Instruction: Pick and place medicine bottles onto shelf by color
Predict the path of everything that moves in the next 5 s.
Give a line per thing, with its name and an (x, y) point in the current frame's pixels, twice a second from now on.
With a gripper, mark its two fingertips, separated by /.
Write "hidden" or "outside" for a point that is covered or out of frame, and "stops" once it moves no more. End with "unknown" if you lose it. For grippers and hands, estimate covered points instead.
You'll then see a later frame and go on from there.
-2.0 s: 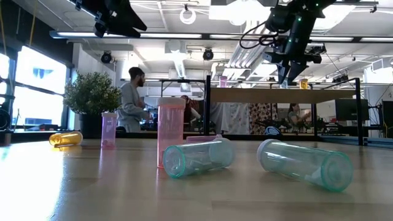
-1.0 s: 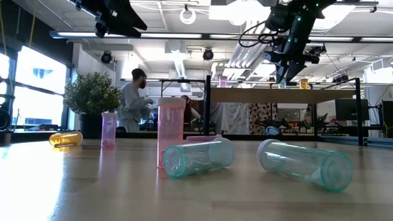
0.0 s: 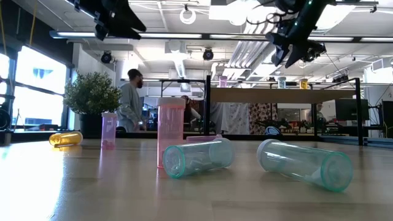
robot's left gripper: (141, 39)/(146, 32) (129, 52)/(131, 43) (91, 65)/(91, 53) (66, 55)/(61, 38) (63, 49)/(55, 31) (87, 32)/(84, 11) (102, 15)/outside (103, 16)/outside (105, 28)/(107, 5) stops
robot's right gripper: (275, 65)/(285, 67) (266, 45)/(275, 51) (259, 31)/(269, 42) (260, 25)/(273, 39) (316, 11)/(330, 30) outside outside outside outside outside outside

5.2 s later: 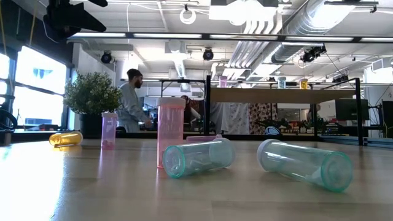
pink medicine bottle: hidden (242, 37) (228, 33) (242, 45) (254, 66) (254, 79) (254, 83) stops
robot's left gripper: (105, 29)/(106, 8) (103, 28)/(101, 6) (112, 35)/(113, 16) (126, 50)/(132, 36) (129, 55)/(136, 43) (130, 57)/(138, 46) (131, 57)/(138, 46) (131, 57)/(138, 46) (131, 57)/(138, 46) (121, 64)/(127, 54) (100, 79)/(100, 71)
robot's right gripper: outside (261, 24)/(262, 34) (222, 25)/(225, 29) (244, 38)/(246, 39) (253, 65)/(256, 66) (252, 77)/(254, 78) (252, 83)/(254, 83) (251, 83)/(254, 84) (250, 79)/(255, 80) (250, 58)/(257, 60) (246, 34)/(253, 39)

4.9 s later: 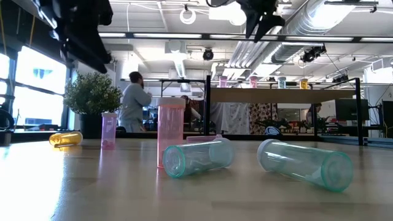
purple medicine bottle: (109, 131) (109, 131) (109, 131) (109, 131) (109, 131) (124, 110) (162, 59) (192, 28) (207, 39) (217, 48) (228, 33)
robot's left gripper: (105, 73)/(107, 65) (95, 86)/(86, 81) (110, 102)/(105, 99) (113, 121)/(110, 121) (113, 125)/(110, 125) (119, 116)/(117, 115) (175, 50)/(177, 46) (190, 22)/(193, 20) (207, 42)/(209, 39) (216, 44)/(218, 41) (227, 28)/(229, 25)
robot's right gripper: (248, 38)/(255, 42) (245, 30)/(252, 34) (246, 31)/(253, 34) (246, 31)/(253, 34) (246, 31)/(253, 34) (246, 31)/(253, 34) (251, 34)/(258, 35) (259, 40)/(267, 39) (259, 43)/(267, 43) (235, 24)/(236, 31) (238, 18)/(235, 26)

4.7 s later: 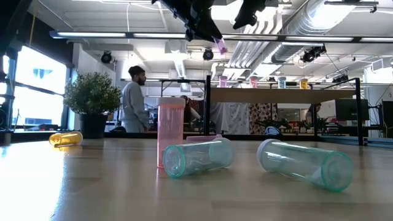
purple medicine bottle: (220, 44) (233, 25) (236, 19) (237, 19) (237, 19) (240, 18) (246, 15) (253, 12) (247, 26) (238, 45) (228, 64)
robot's left gripper: (218, 41)/(220, 38) (230, 23)/(232, 19) (234, 14)/(237, 11) (234, 14)/(236, 11) (233, 16)/(236, 12) (226, 16)/(232, 9) (217, 10)/(223, 3) (215, 12)/(221, 6) (206, 23)/(212, 18) (200, 28)/(206, 23) (200, 28)/(205, 24)
robot's right gripper: (237, 21)/(235, 28) (240, 17)/(238, 26) (239, 16)/(237, 23) (239, 18)/(237, 22) (239, 18)/(238, 22) (240, 21)/(239, 25) outside/(251, 1) (255, 14)/(255, 18) (248, 29)/(249, 33) (244, 53)/(246, 56) (227, 67)/(230, 69)

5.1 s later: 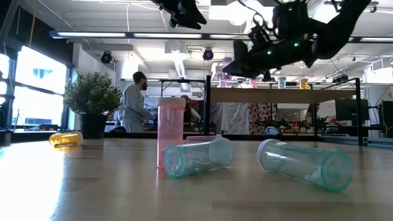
purple medicine bottle: (227, 68) (226, 76) (225, 77) stops
robot's left gripper: (200, 28)/(205, 24) (200, 28)/(205, 24) (200, 28)/(205, 24) (200, 28)/(205, 24) (200, 28)/(205, 24) (200, 28)/(205, 24) (195, 28)/(198, 24) (185, 36)/(187, 25) (185, 26)/(183, 4) (173, 23)/outside (164, 34)/(155, 0)
robot's right gripper: (224, 72)/(227, 74) (224, 81)/(228, 83) (223, 81)/(227, 83) (222, 83)/(225, 85) (221, 85)/(227, 88) (227, 82)/(234, 86) (240, 49)/(245, 57) (265, 24)/(266, 35) (277, 28)/(278, 38) stops

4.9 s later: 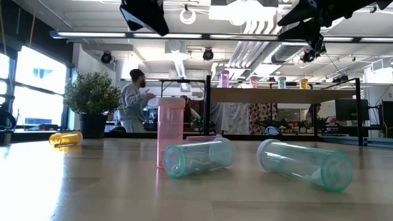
pink medicine bottle: (171, 133) (171, 133) (171, 133) (171, 133) (171, 133) (172, 132) (177, 126) (218, 90) (260, 47) (266, 28) (263, 26)
robot's left gripper: (165, 33)/(157, 1) (158, 62)/(148, 30) (152, 97)/(143, 76) (168, 124)/(163, 109) (180, 126)/(179, 111) (181, 126)/(181, 116) (183, 123)/(183, 116) (231, 82)/(236, 71) (263, 42)/(269, 32) (269, 21)/(272, 12) (264, 24)/(267, 15)
robot's right gripper: (278, 26)/(279, 37) (278, 25)/(279, 37) (279, 28)/(280, 40) (276, 35)/(278, 46) (275, 37)/(277, 47) (276, 37)/(277, 48) (276, 37)/(278, 48) (281, 20)/(279, 34) (284, 2)/(278, 23) outside/(279, 16) outside/(270, 18)

